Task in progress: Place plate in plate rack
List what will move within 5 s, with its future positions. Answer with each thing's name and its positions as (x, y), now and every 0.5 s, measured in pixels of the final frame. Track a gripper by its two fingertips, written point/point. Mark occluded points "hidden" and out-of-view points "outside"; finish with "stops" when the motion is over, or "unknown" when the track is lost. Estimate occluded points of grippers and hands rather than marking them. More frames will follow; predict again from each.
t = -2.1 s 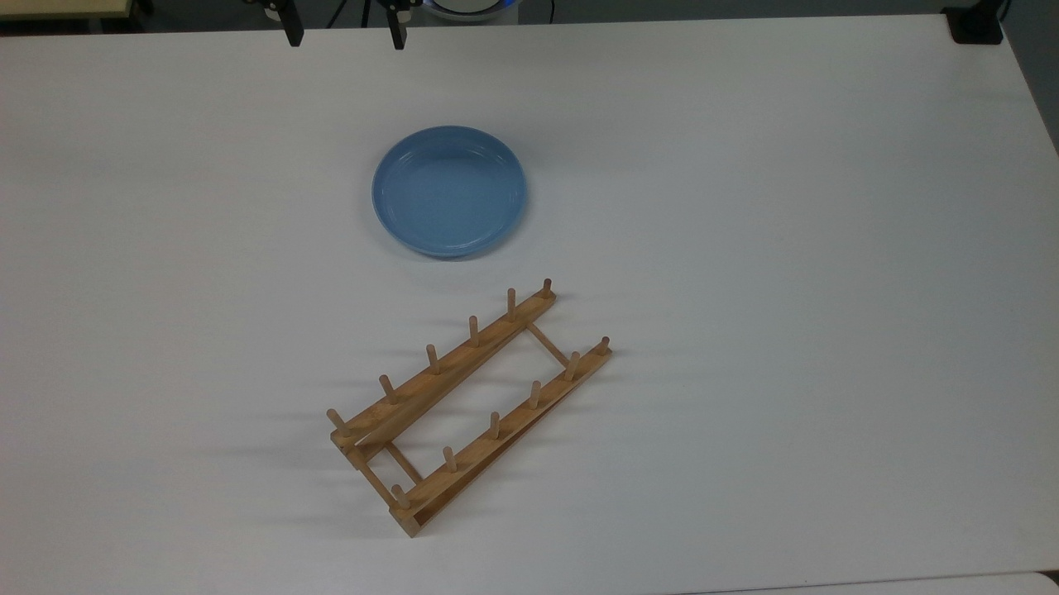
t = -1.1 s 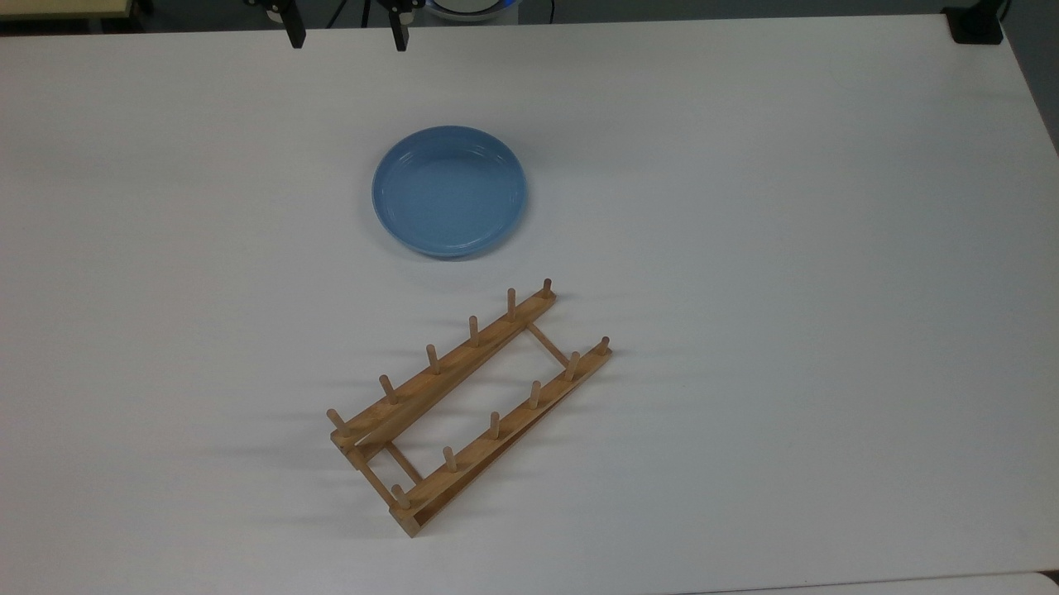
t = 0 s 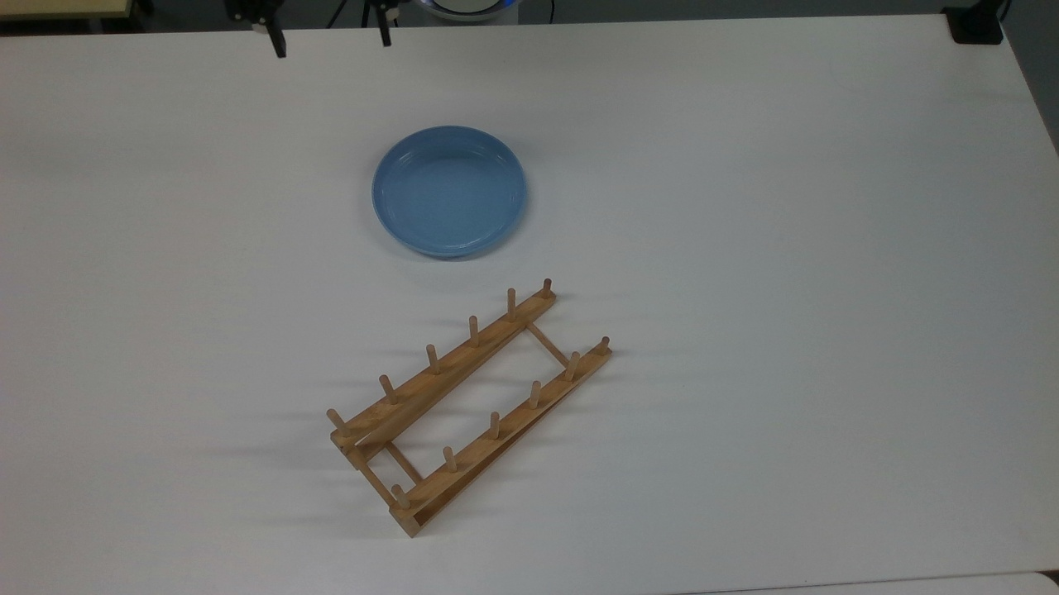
blue plate: (448, 192) (448, 192) (448, 192) (448, 192) (450, 200) (456, 240) (426, 232) (340, 191) (320, 191) (387, 242) (479, 285)
gripper: (288, 53)/(383, 45) (303, 141)/(381, 138) (320, 191)/(396, 189) (348, 226)/(418, 230) (366, 243)/(410, 246) (381, 249)/(389, 250) (350, 241)/(358, 241) (249, 171)/(254, 171) (199, 145)/(205, 146) (293, 160)/(299, 163) (435, 219)/(440, 222)

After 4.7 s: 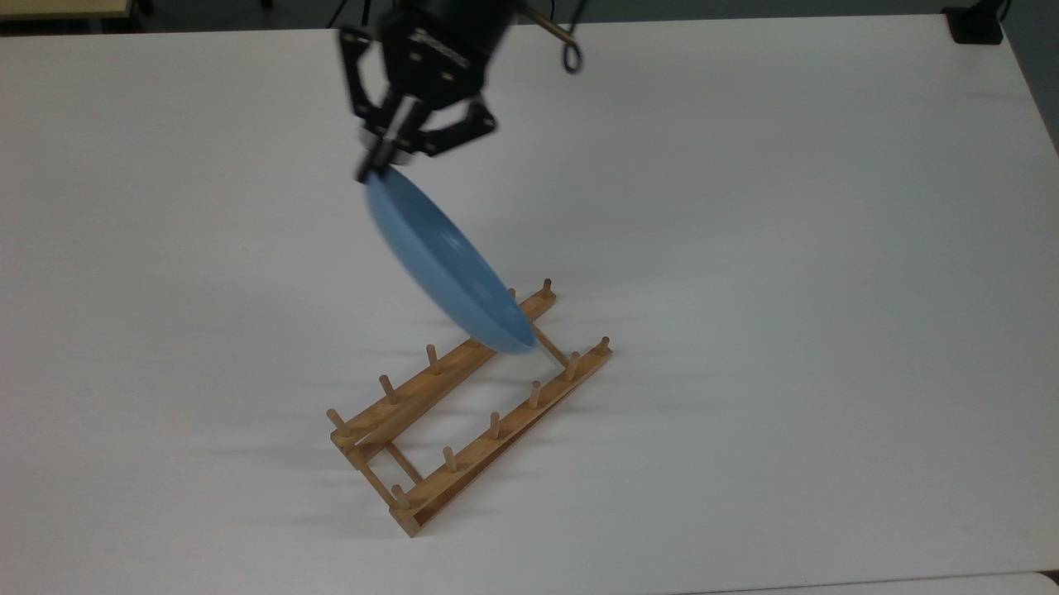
blue plate: (450, 258) (499, 303) (523, 323) (524, 325) (525, 329) stops
gripper: (362, 177)/(367, 181) (448, 240)/(453, 243) (459, 259)/(463, 262) (462, 269)/(466, 272) (466, 277)/(470, 279) (469, 278)/(488, 289) (451, 248)/(521, 291) (448, 202)/(536, 252) (419, 137)/(502, 183) (372, 51)/(451, 89) (320, 59)/(414, 69)

